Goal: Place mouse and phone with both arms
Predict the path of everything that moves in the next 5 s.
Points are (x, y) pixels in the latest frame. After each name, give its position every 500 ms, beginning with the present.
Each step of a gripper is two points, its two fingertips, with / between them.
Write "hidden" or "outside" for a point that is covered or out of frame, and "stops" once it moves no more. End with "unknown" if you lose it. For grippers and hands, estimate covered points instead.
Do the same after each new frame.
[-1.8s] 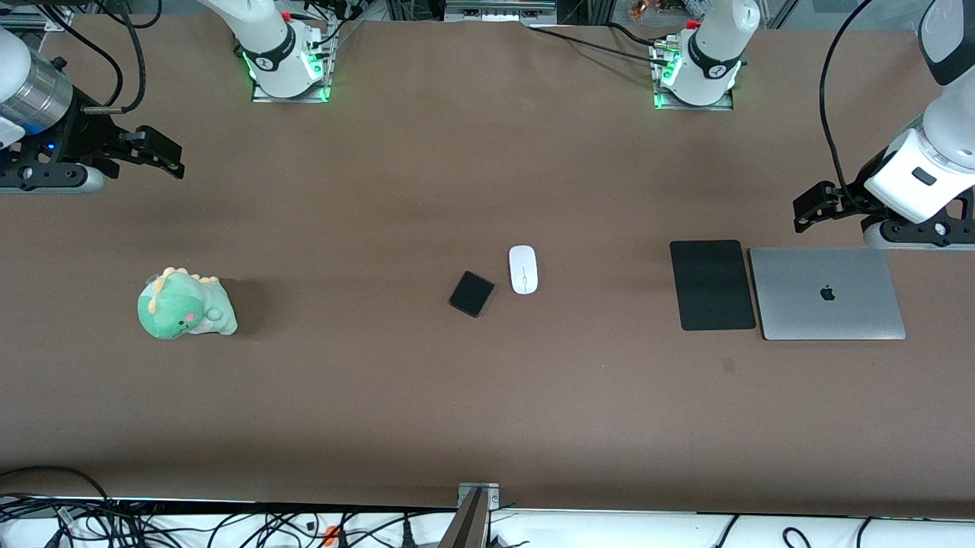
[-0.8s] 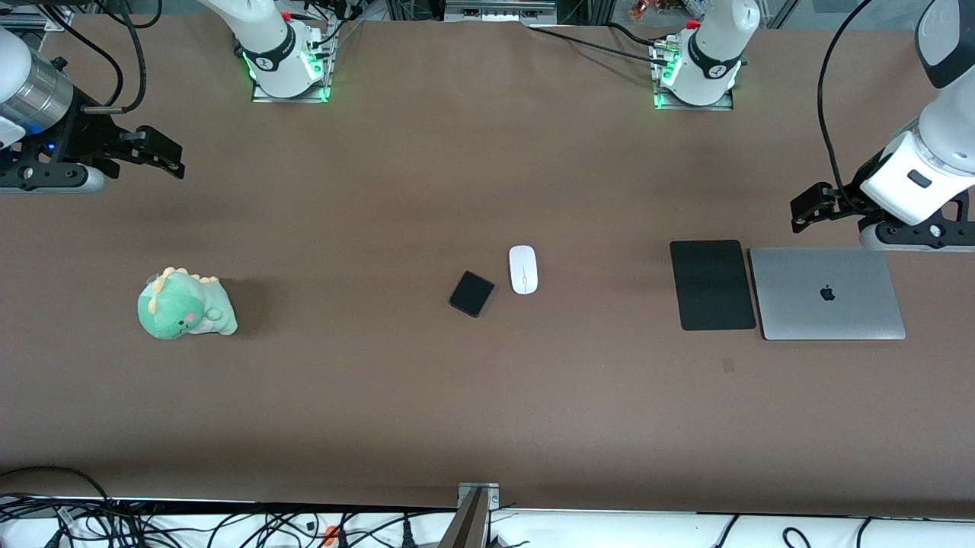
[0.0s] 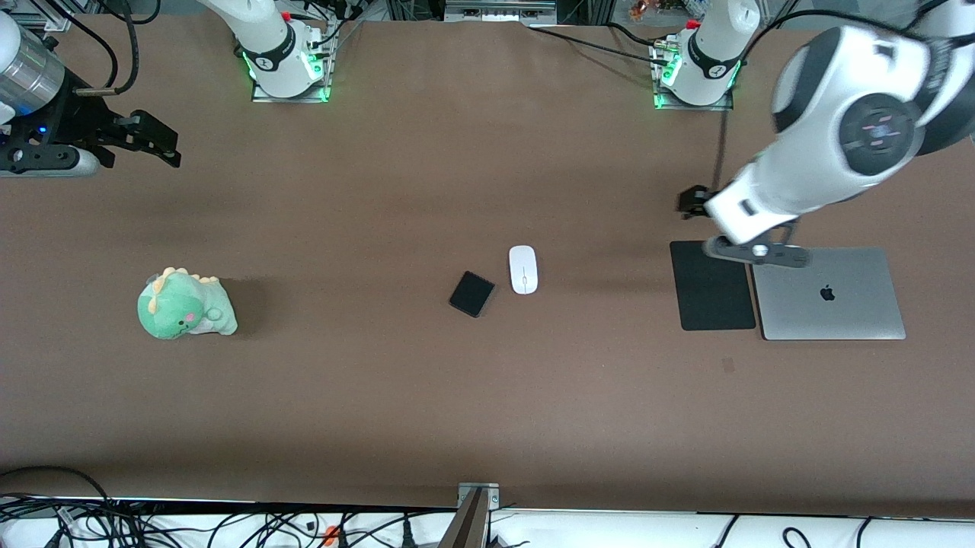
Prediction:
white computer mouse: (523, 269) (523, 269) (523, 269) (523, 269) (523, 269) hidden (763, 266) (763, 278) (738, 285) (725, 286) (725, 286)
robot's left gripper: (686, 214)/(739, 223) (557, 233)/(604, 235) (522, 261)/(563, 262) (505, 271)/(543, 270) (509, 275)/(534, 274) (571, 267)/(598, 263) (722, 274)/(753, 278) (745, 284)/(772, 288) (721, 290)/(745, 292) (712, 291)/(751, 293) (750, 287)/(796, 291)
robot's right gripper: (116, 163)/(176, 162) (122, 169)/(181, 168) (148, 201)/(203, 200) (150, 202)/(206, 201) (157, 201)/(212, 200) (171, 199)/(226, 199) (263, 216)/(314, 223) (374, 245)/(415, 259) (438, 266)/(474, 284) (455, 274)/(490, 290) (459, 270)/(493, 286)

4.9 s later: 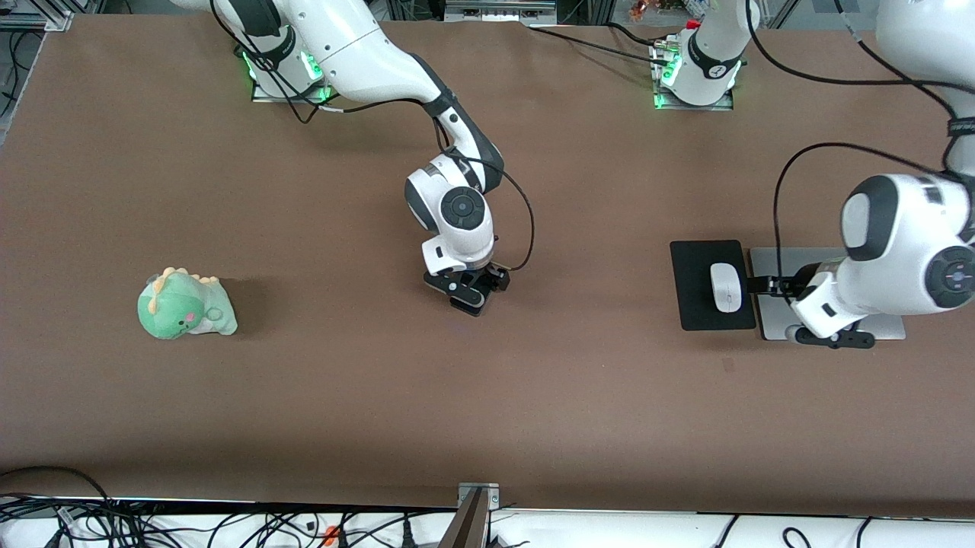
black square folded phone: (472, 294) (472, 294) (472, 294) (456, 288) (393, 288) (348, 285) (314, 280) (294, 277) stops
robot's left gripper: (747, 289)/(791, 292) (776, 278)/(829, 284) (800, 240)/(864, 247) (802, 214)/(863, 220) (798, 214)/(858, 220) (800, 215)/(860, 221) stops
robot's right gripper: (459, 270)/(494, 286) (456, 273)/(490, 289) (456, 276)/(487, 290) (445, 278)/(475, 291) (382, 276)/(416, 285) (302, 265)/(338, 269) (280, 262)/(314, 265) (276, 262)/(309, 265) (270, 266)/(310, 270) (261, 274)/(305, 277) (227, 247)/(277, 247)

